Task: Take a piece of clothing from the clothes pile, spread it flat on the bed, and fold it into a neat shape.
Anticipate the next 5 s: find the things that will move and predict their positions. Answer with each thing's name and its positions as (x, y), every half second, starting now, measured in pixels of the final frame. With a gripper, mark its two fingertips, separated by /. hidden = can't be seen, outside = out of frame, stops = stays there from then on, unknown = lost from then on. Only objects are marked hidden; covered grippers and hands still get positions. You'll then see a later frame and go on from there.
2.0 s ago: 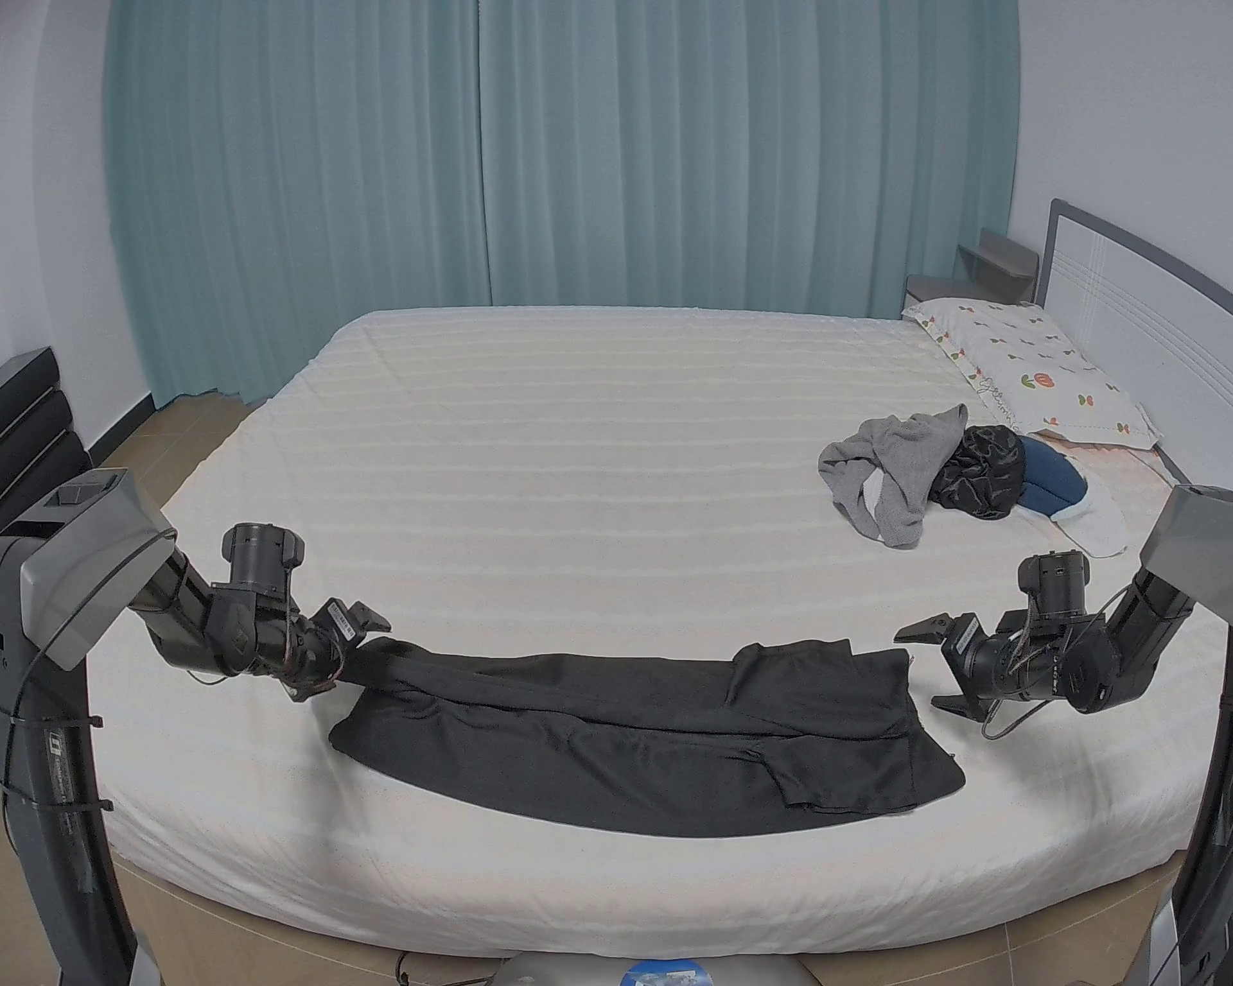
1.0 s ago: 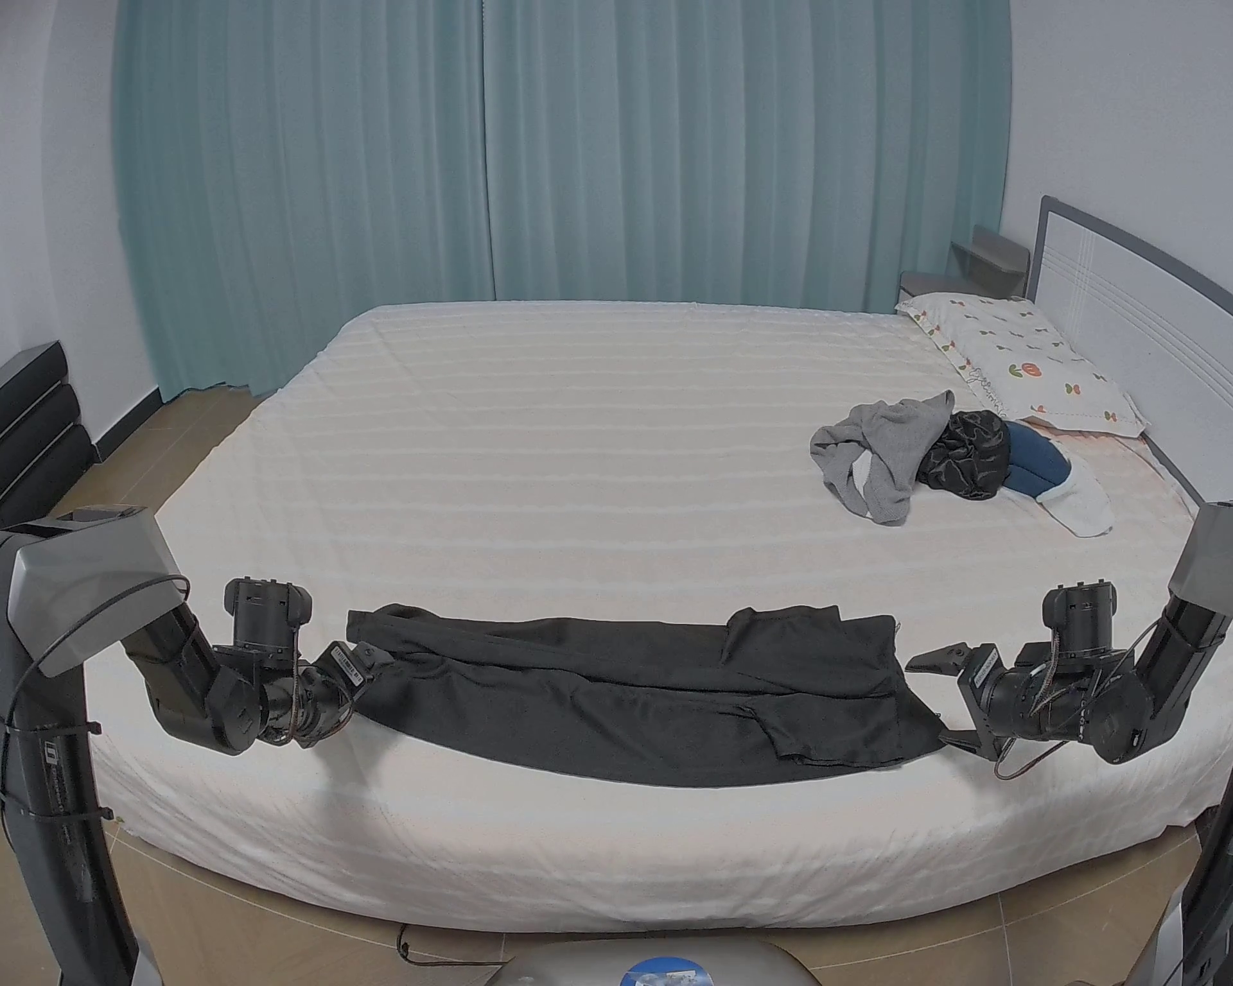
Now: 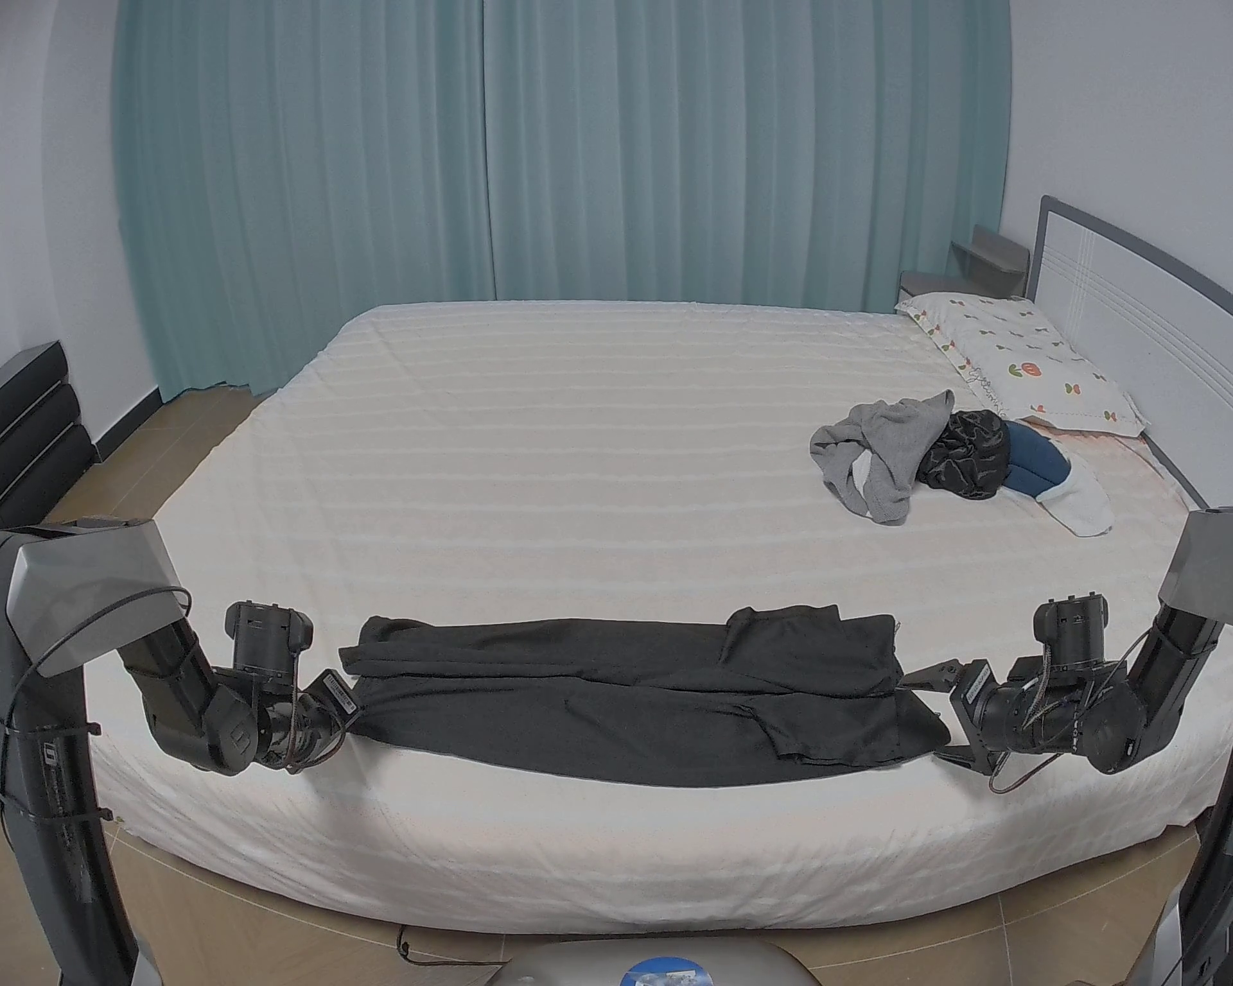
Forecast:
robot's left gripper: (343, 721)/(347, 718) (330, 751)/(334, 748) (329, 757)/(333, 754) (328, 757)/(332, 754) (318, 757)/(322, 754) (299, 782)/(341, 754) (285, 718)/(343, 664) (339, 706)/(396, 654) (362, 669)/(366, 666) (361, 658)/(364, 654) (360, 647)/(364, 644)
robot's right gripper: (904, 676)/(938, 741) (904, 687)/(938, 751) (899, 700)/(939, 761) (920, 726)/(922, 729) (938, 736)/(940, 739) (924, 749)/(947, 770) (940, 673)/(986, 729) (941, 651)/(983, 712) (853, 642)/(904, 701) (827, 660)/(880, 710) (865, 668)/(868, 670)

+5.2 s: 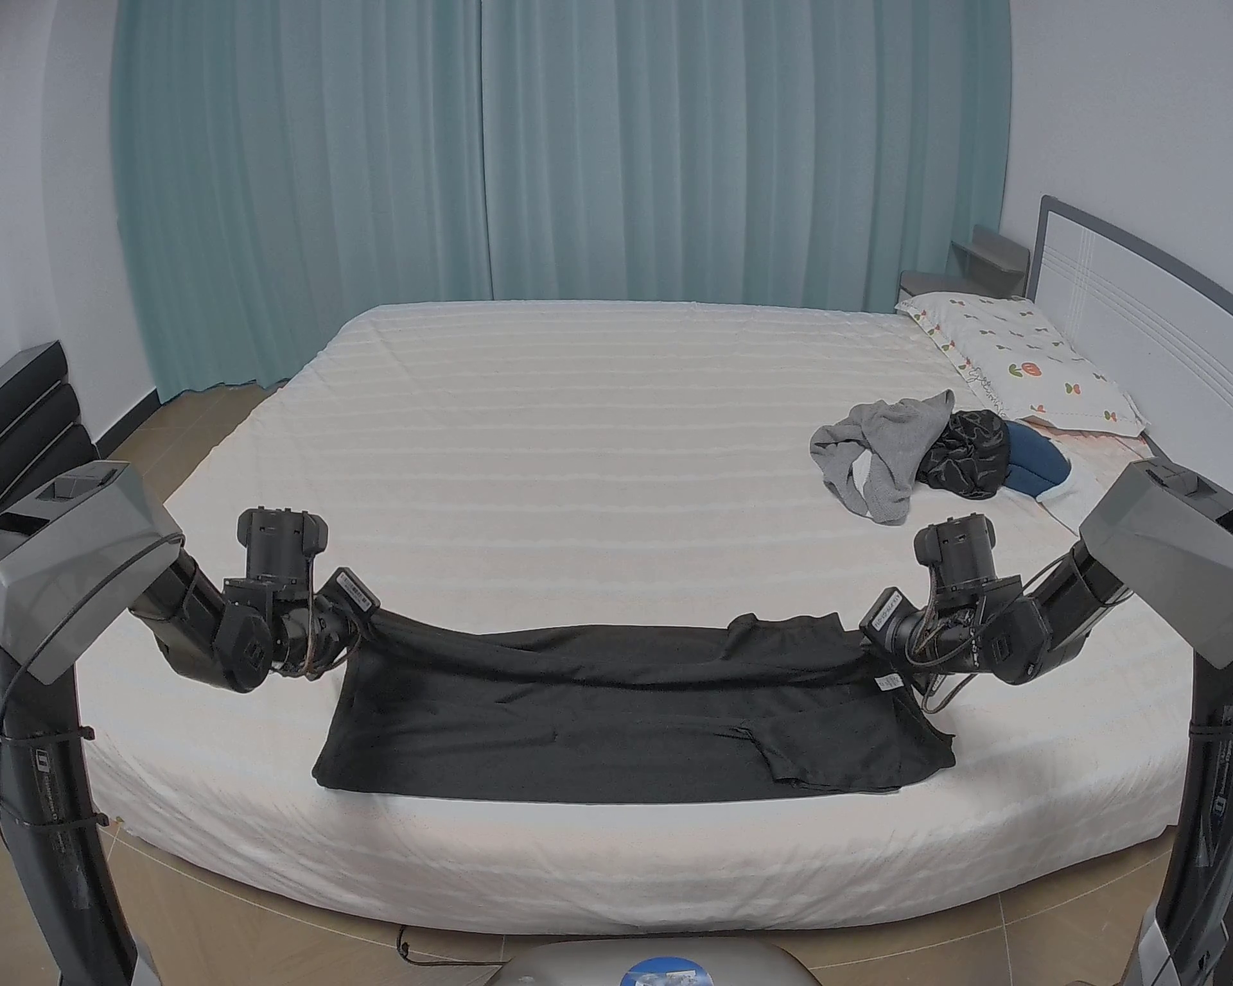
black short-sleeved garment: (632, 709) (627, 688) (632, 705) (634, 712) (634, 713) (634, 713) (634, 713) (634, 713) (634, 722) (634, 737) (634, 740)
robot's left gripper: (359, 621)/(362, 618) (358, 538)/(361, 534) (354, 652)/(358, 649) (336, 709)/(379, 676) (327, 654)/(379, 598) (355, 641)/(393, 601) (362, 625)/(365, 622) (331, 649)/(378, 596) (314, 630)/(356, 569) (334, 671)/(388, 627) (334, 697)/(397, 674)
robot's right gripper: (868, 636)/(871, 639) (877, 532)/(880, 536) (884, 643)/(887, 646) (865, 660)/(906, 692) (891, 593)/(933, 656) (902, 598)/(930, 668) (904, 608)/(932, 678) (903, 620)/(930, 690) stops

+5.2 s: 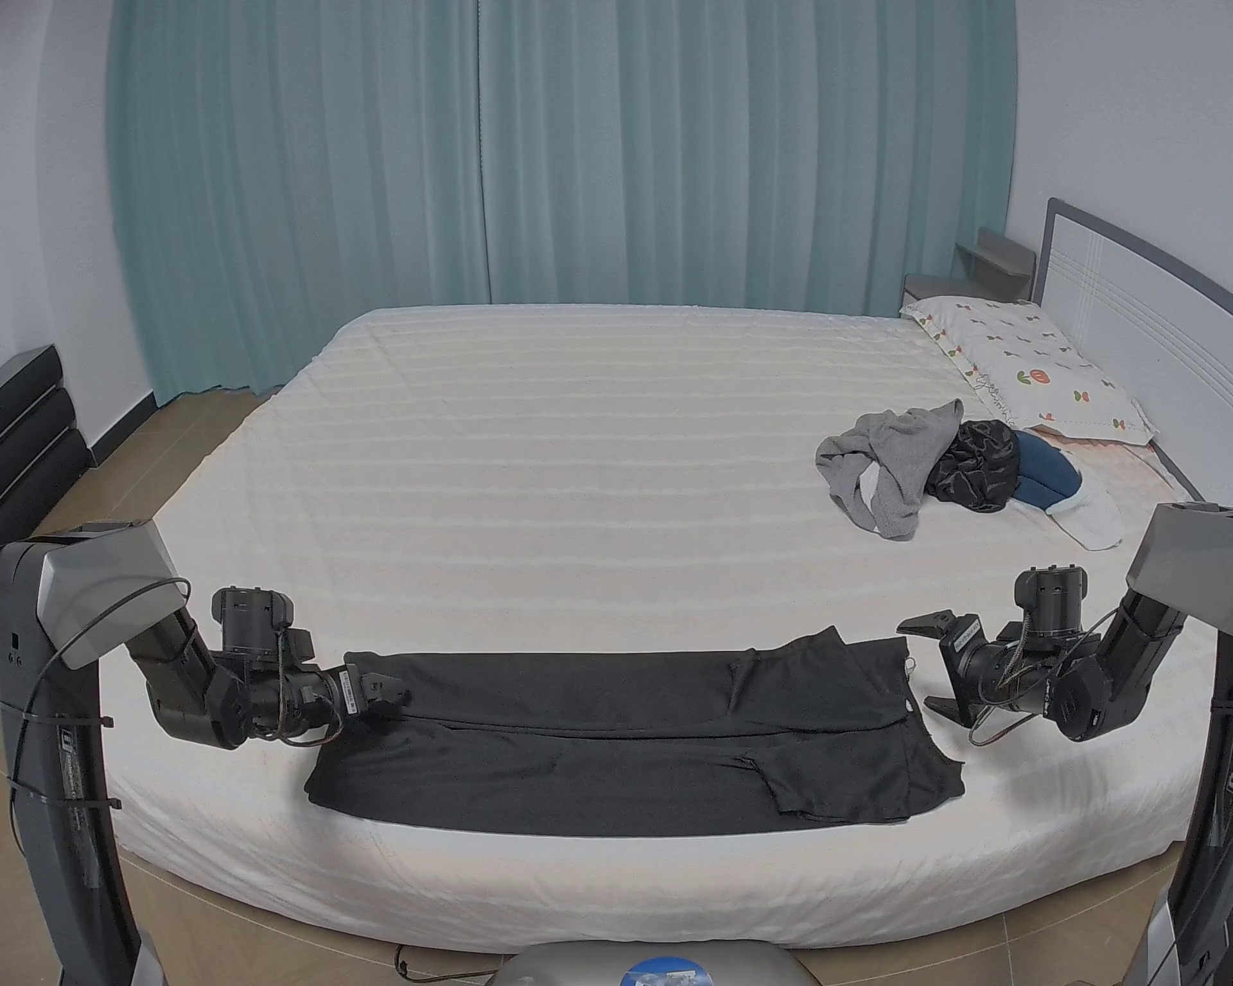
black short-sleeved garment: (634, 741) (634, 741) (633, 739) (632, 732) (632, 724) (629, 712) (605, 711) (578, 712) (537, 721) (522, 730) (528, 732)
robot's left gripper: (335, 704)/(399, 688) (363, 705)/(369, 704) (357, 689)/(362, 688) (350, 669)/(355, 668) (352, 669)/(357, 667) (372, 642)/(377, 639) (397, 630)/(403, 628) (480, 623)/(488, 622) (583, 631)/(591, 630) (593, 654)/(668, 640) (529, 664)/(621, 627)
robot's right gripper: (903, 621)/(928, 691) (903, 621)/(928, 691) (904, 621)/(929, 691) (906, 620)/(930, 690) (931, 602)/(952, 674) (939, 605)/(958, 676) stops

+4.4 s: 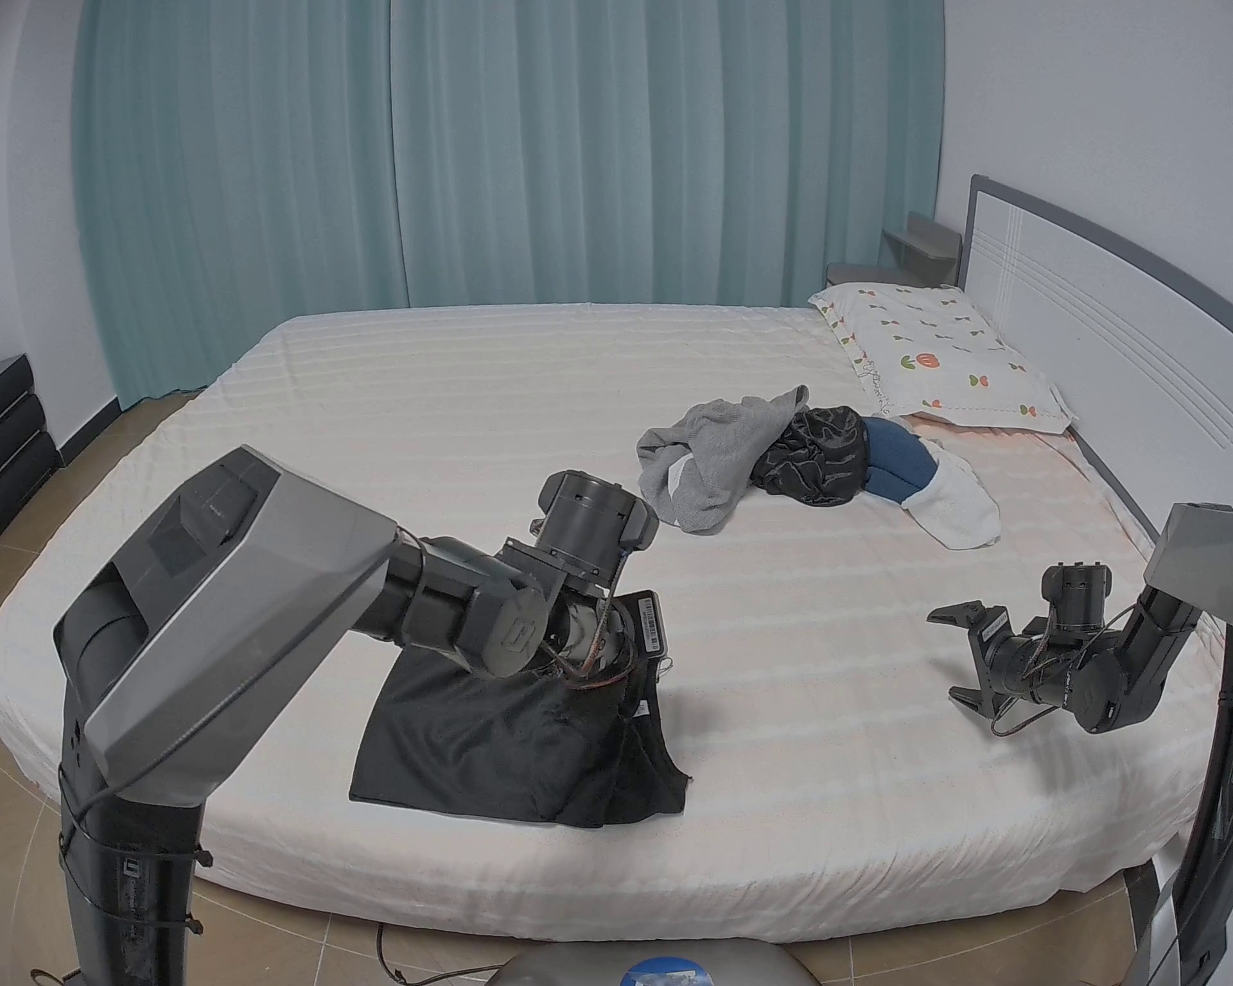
black short-sleeved garment: (520, 730) (528, 732) (532, 732) (564, 731) (648, 729) (736, 726) (744, 736) stops
robot's left gripper: (606, 644)/(646, 637) (551, 661)/(645, 627) (469, 693)/(542, 632) (425, 712)/(477, 640) (415, 727)/(465, 656) stops
robot's right gripper: (934, 611)/(954, 682) (934, 612)/(953, 683) (933, 613)/(953, 684) (921, 619)/(944, 689) (868, 638)/(915, 695) (786, 699)/(868, 720) (804, 722)/(890, 728) (870, 751)/(953, 755) (919, 747)/(995, 757) (870, 721)/(935, 745) (922, 762)/(926, 762)

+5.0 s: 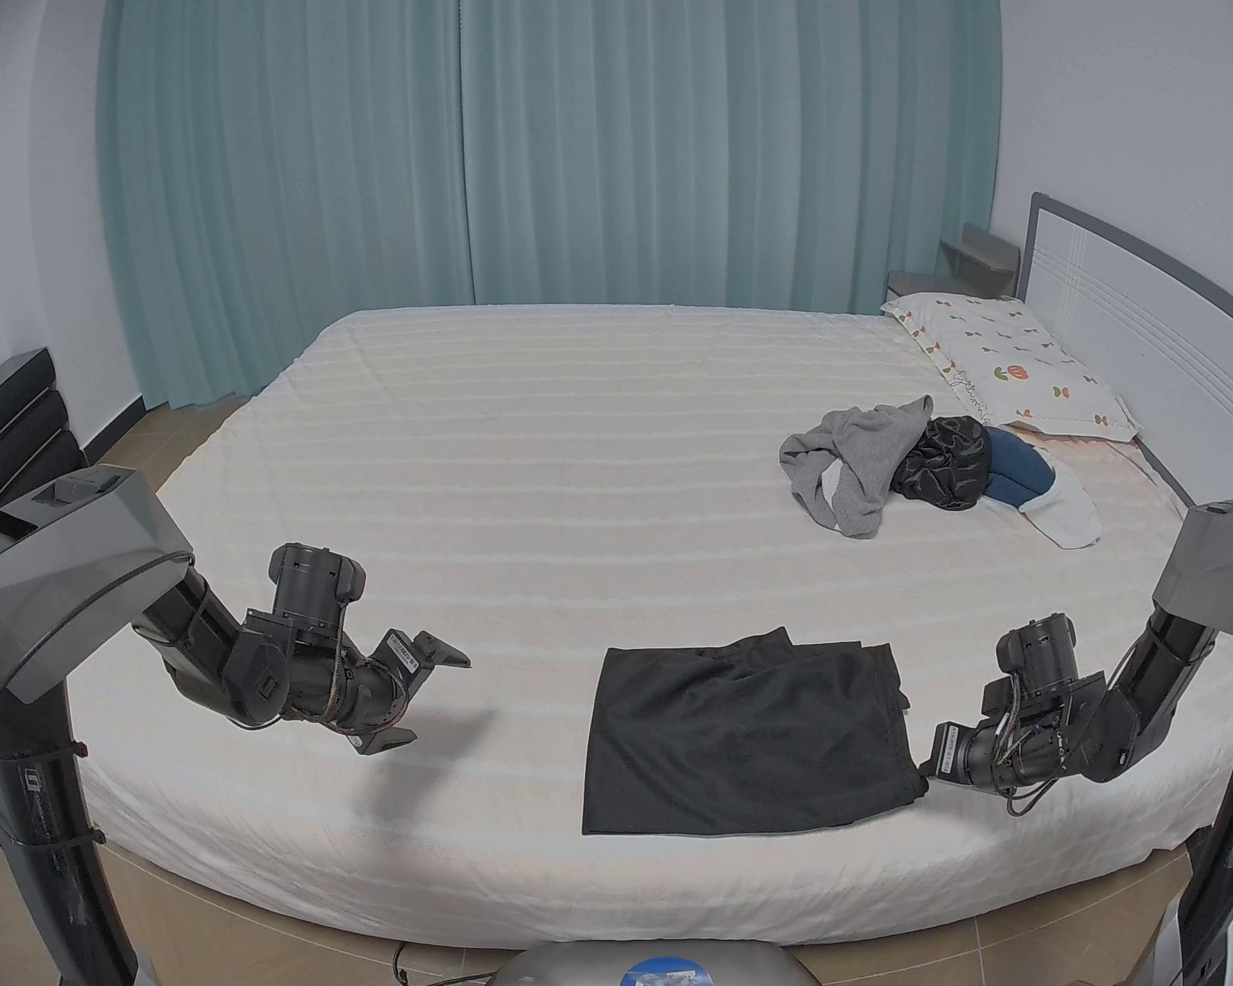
black short-sleeved garment: (749, 736) (751, 736) (752, 736) (754, 736) (756, 736) (757, 736) (758, 736) (761, 736) (760, 738) (757, 738) (712, 742)
robot's left gripper: (415, 734)/(466, 664) (416, 733)/(467, 663) (418, 734)/(469, 664) (427, 739)/(481, 670) (432, 742)/(487, 673) (432, 741)/(486, 671) (432, 742)/(486, 673) (432, 742)/(486, 673) (434, 743)/(489, 675) stops
robot's right gripper: (922, 762)/(926, 762) (890, 750)/(956, 767) (880, 773)/(930, 783) (926, 783)/(930, 784) (887, 743)/(954, 760) (866, 654)/(923, 688) (875, 647)/(885, 654) (907, 642)/(909, 644) (892, 634)/(921, 667) (890, 626)/(928, 679) (884, 631)/(923, 684)

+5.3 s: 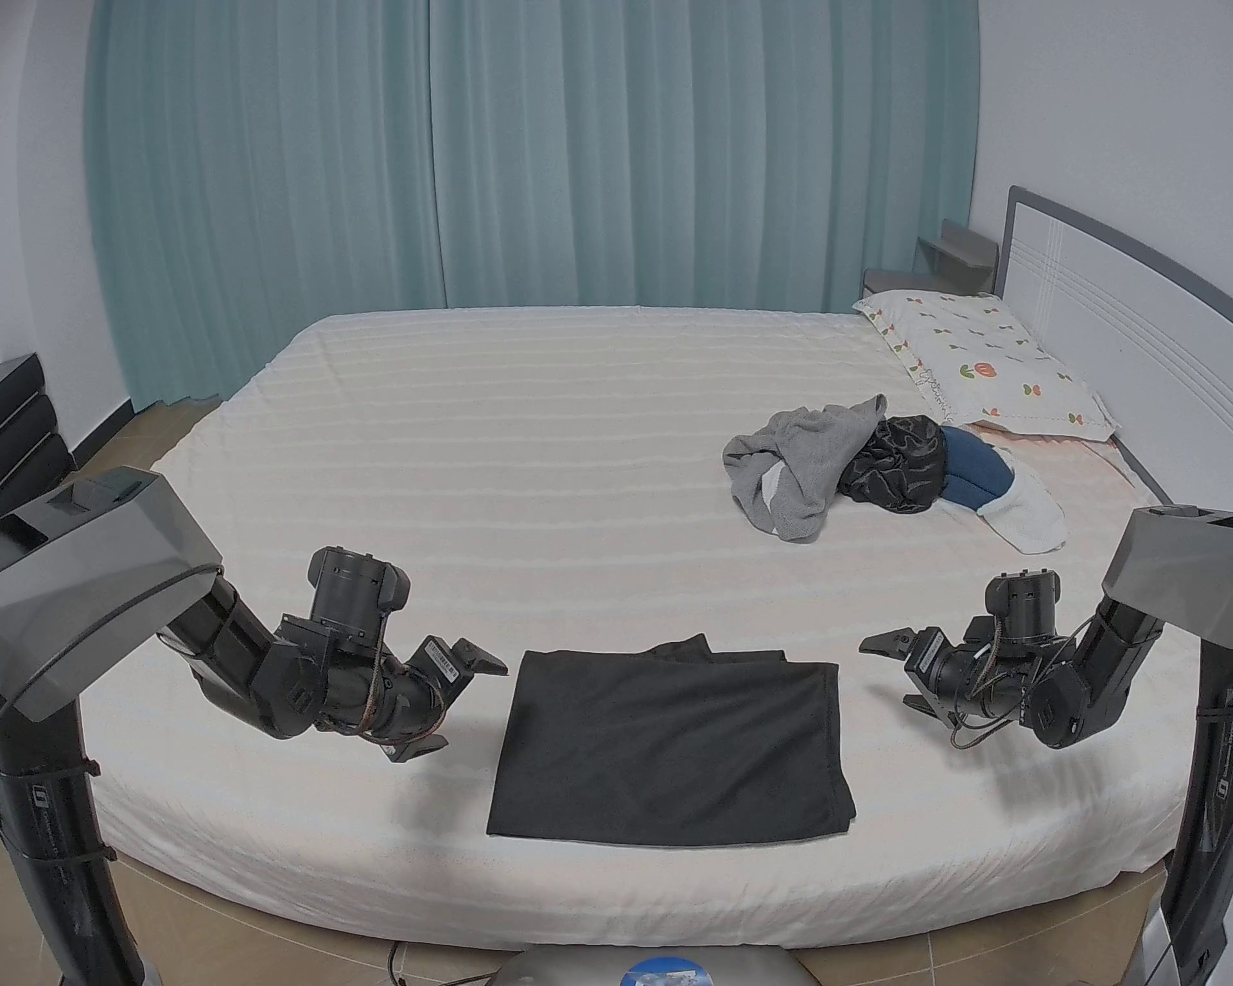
black short-sleeved garment: (672, 745) (669, 753) (670, 767) (670, 781) (670, 788) (670, 788) (670, 783) (670, 782) (670, 783) (669, 764) (667, 753)
robot's left gripper: (444, 739)/(500, 670) (443, 728)/(501, 661) (465, 712)/(524, 647) (476, 707)/(545, 659) (520, 697)/(538, 686) (513, 701)/(517, 698) (502, 706)/(506, 704) (501, 707)/(508, 702) (468, 727)/(532, 676) (454, 727)/(514, 670) (453, 725)/(514, 667)
robot's right gripper: (867, 638)/(908, 690) (839, 647)/(884, 696) (821, 655)/(868, 703) (801, 657)/(851, 702) (790, 663)/(841, 706) (789, 678)/(840, 716) (812, 669)/(816, 672) (807, 663)/(813, 667) (801, 688)/(855, 724) (806, 767)/(864, 795) (800, 762)/(851, 787)

